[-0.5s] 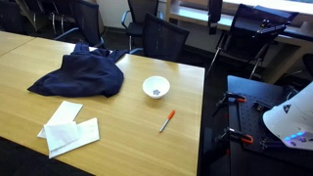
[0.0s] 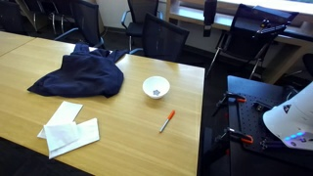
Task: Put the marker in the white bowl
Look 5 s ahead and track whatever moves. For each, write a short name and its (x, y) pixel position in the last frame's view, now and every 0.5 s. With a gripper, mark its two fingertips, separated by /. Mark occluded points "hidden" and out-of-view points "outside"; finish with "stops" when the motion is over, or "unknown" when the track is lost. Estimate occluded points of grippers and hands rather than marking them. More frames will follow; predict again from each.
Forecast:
marker with orange cap: (167, 121) (167, 121) (167, 121) (167, 121) (167, 121) (167, 121) (167, 121) (167, 121) (164, 120) (162, 109) (165, 85)
gripper: (206, 28)/(206, 36) (193, 65)/(202, 84) (177, 79)/(194, 98) (173, 81)/(192, 98) (161, 99)/(181, 107) (156, 113)/(175, 116) (161, 119)/(179, 124) (159, 120)/(171, 125) (162, 122)/(164, 123) (155, 116)/(157, 118) (163, 81)/(165, 82)

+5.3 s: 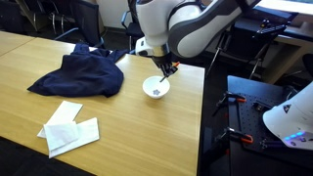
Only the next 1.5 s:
marker with orange cap: (170, 72) (166, 77) (162, 82) (159, 86)
gripper: (165, 75)/(167, 76) (156, 84)/(158, 85) (150, 84)/(156, 90) (150, 79)/(162, 90)

